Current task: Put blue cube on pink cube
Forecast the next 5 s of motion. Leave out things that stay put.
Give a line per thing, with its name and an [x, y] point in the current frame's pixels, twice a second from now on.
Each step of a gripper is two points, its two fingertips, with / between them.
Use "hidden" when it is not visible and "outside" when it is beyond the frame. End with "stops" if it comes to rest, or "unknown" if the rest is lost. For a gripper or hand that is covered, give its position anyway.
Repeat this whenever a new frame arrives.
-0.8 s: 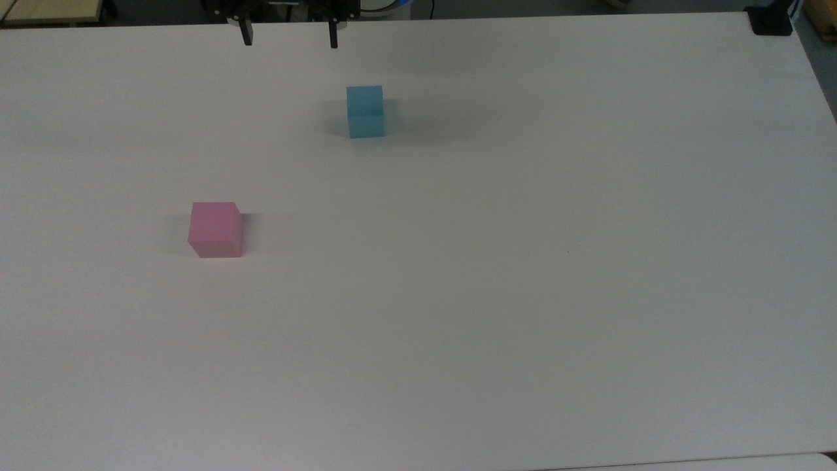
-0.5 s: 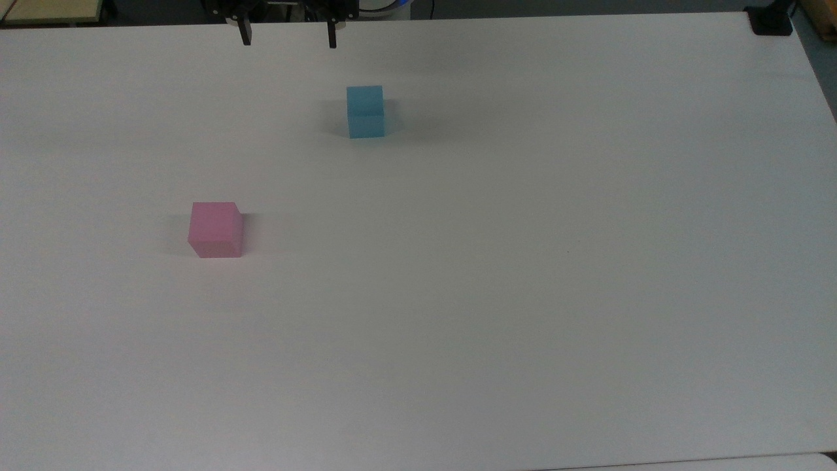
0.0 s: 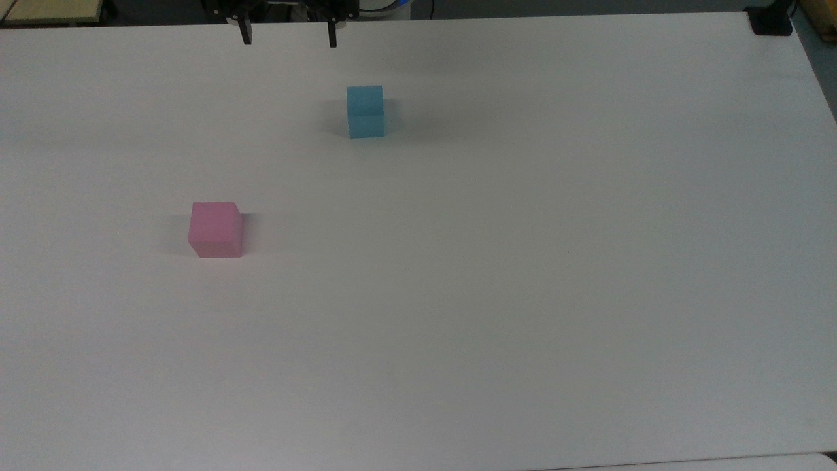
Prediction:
blue cube: [366, 111] [366, 111] [366, 111] [366, 111] [366, 111] [366, 111] [365, 112] [360, 106] [350, 64] [346, 21] [328, 46]
gripper: [251, 40]/[328, 44] [261, 40]/[336, 42] outside outside [327, 63]/[382, 58] [340, 101]/[392, 99] [343, 108]/[382, 106] [346, 110]/[379, 109] [325, 54]/[364, 53] [322, 1]/outside [306, 38]/[350, 39]

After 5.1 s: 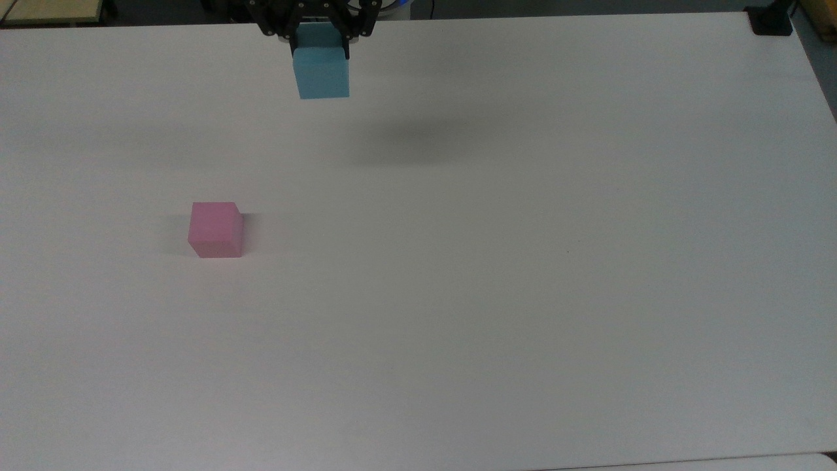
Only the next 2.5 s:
blue cube: [320, 60] [248, 114] [202, 166] [198, 198] [204, 210] [205, 211]
gripper: [297, 54]/[341, 55] [240, 103]/[284, 103] [166, 154]/[208, 157] [182, 198]/[220, 200] [183, 201]/[223, 202] [175, 199]/[230, 201]

